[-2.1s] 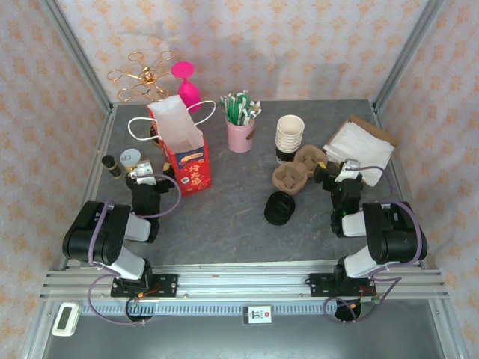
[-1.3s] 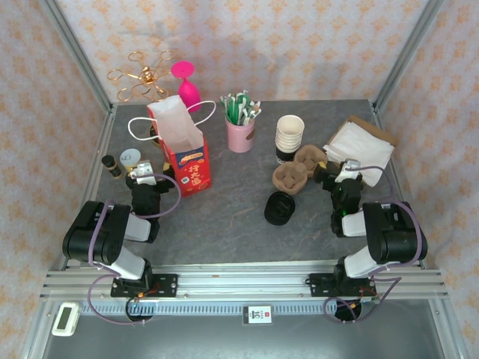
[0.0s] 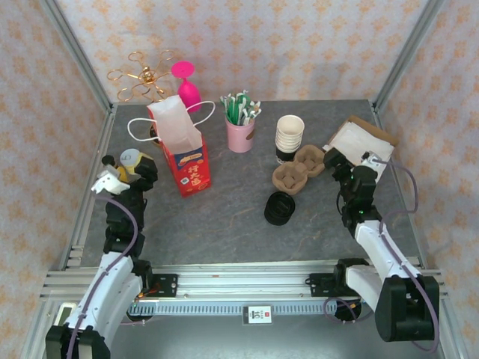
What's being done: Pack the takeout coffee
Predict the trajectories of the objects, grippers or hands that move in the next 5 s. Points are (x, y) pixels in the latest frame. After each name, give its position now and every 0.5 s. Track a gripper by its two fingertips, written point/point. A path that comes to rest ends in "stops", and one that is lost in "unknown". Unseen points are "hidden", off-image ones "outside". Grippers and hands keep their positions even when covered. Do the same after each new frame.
robot's left gripper: (122, 167)/(142, 154) (147, 164)/(167, 153) (197, 149)/(223, 145) (226, 143)/(254, 143) (227, 144)/(255, 144) (228, 142)/(256, 142) (228, 140)/(257, 141) (234, 141)/(261, 141) (262, 142)/(274, 136) (277, 138)/(282, 132) (280, 133)/(284, 128)
robot's right gripper: (334, 150)/(353, 165) (330, 139)/(350, 155) (312, 123)/(332, 134) (302, 122)/(314, 127) (299, 126)/(303, 127) (302, 125)/(302, 125) (308, 118)/(308, 118) (305, 122)/(305, 122) (307, 125)/(307, 125) stops

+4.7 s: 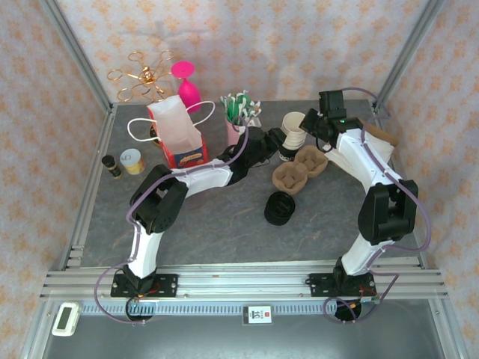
black paper cup: (294, 129) (295, 128) (296, 126) (297, 119) (299, 107) (285, 123) (269, 145) (265, 151) stops
robot's left gripper: (278, 138)/(283, 133) (284, 131)/(288, 126) (282, 134)/(286, 129) (281, 133)/(284, 127) (275, 132)/(279, 127) (242, 132)/(248, 127) (230, 143)/(237, 140) (232, 150)/(241, 147) (233, 152)/(243, 149) (240, 158)/(252, 157) (266, 182)/(278, 185)
robot's right gripper: (308, 124)/(308, 124) (310, 124)/(310, 124) (311, 122)/(311, 122) (312, 119)/(312, 119) (320, 104)/(320, 104) (298, 116)/(298, 116) (283, 141)/(283, 141) (278, 145)/(278, 145) (276, 145)/(281, 147) (284, 142)/(298, 146) (307, 179)/(326, 190)

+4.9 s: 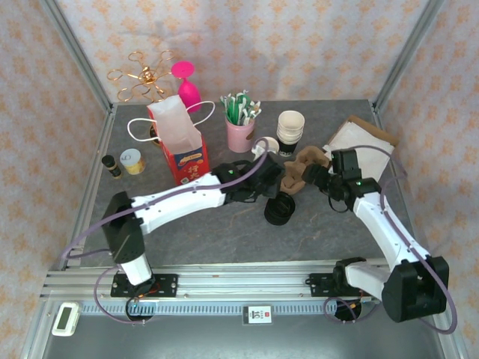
black cup lid: (281, 204) (281, 204) (281, 204) (282, 203) (283, 202) (284, 201) (286, 199) (287, 186) (288, 163) (292, 143) (296, 137)
robot's left gripper: (262, 178)/(274, 181) (265, 193)/(277, 197) (269, 192)/(276, 195) (268, 194)/(275, 197) (269, 195)/(273, 197) (271, 196)/(274, 197) (273, 193)/(277, 194) (271, 186)/(275, 187) (274, 167)/(277, 166) (288, 146)/(289, 144) (295, 144)/(295, 142)
robot's right gripper: (307, 175)/(325, 185) (305, 185)/(324, 197) (304, 186)/(324, 200) (304, 187)/(324, 200) (303, 187)/(324, 200) (305, 185)/(325, 199) (306, 183)/(326, 198) (307, 177)/(325, 191) (307, 155)/(320, 171) (311, 132)/(311, 150) (307, 119)/(305, 139)

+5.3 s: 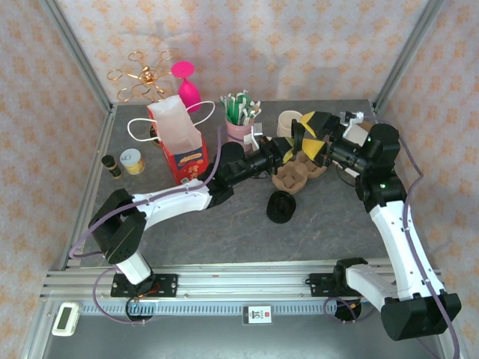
black cup lid: (297, 136) (296, 135) (296, 134) (295, 134) (295, 134) (290, 134) (280, 133) (269, 133) (265, 140) (264, 145) (264, 146)
robot's left gripper: (296, 144)/(296, 142) (296, 140)/(296, 140) (296, 140)/(296, 140) (297, 141)/(297, 140) (296, 143)/(297, 139) (284, 140)/(285, 134) (244, 134)/(248, 129) (226, 146)/(234, 143) (222, 151)/(230, 149) stops
robot's right gripper: (301, 120)/(301, 140) (299, 124)/(300, 143) (297, 123)/(299, 139) (296, 124)/(298, 139) (296, 125)/(298, 139) (296, 124)/(300, 137) (283, 122)/(297, 133) (266, 129)/(285, 134) (258, 140)/(277, 141) (258, 146)/(277, 146) (258, 146)/(277, 145)

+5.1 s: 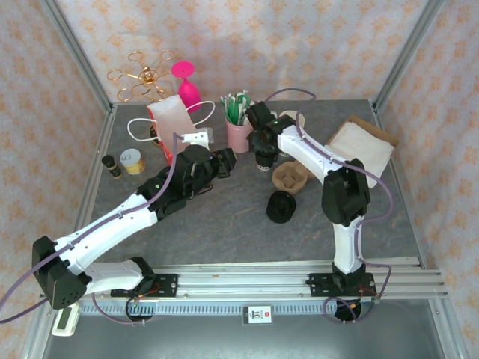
robot's left gripper: (222, 152)/(231, 151) (222, 153)/(231, 151) (222, 153)/(231, 151) (223, 154)/(232, 153) (222, 154)/(232, 153) (223, 154)/(232, 152) (223, 153)/(232, 152) (223, 153)/(232, 152) (224, 149)/(233, 148) (229, 154)/(239, 154) (230, 155)/(240, 157)
robot's right gripper: (257, 146)/(276, 145) (256, 145)/(276, 144) (256, 146)/(275, 145) (254, 146)/(276, 146) (255, 147)/(276, 147) (255, 147)/(277, 147) (257, 143)/(278, 144) (260, 145)/(277, 145) (254, 135)/(275, 136) (293, 141)/(314, 148) (299, 159)/(314, 168)

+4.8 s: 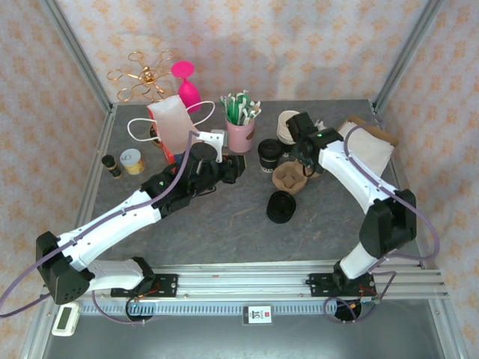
brown pulp cup carrier: (299, 169) (299, 169) (299, 169) (299, 169) (298, 168) (304, 172) (308, 174) stops
robot's right gripper: (301, 155)/(318, 163) (298, 161)/(311, 170) (297, 163)/(308, 171) (297, 164)/(307, 172) (297, 164)/(305, 170) (299, 167)/(308, 171) (307, 172)/(319, 175) (306, 172)/(317, 176) stops

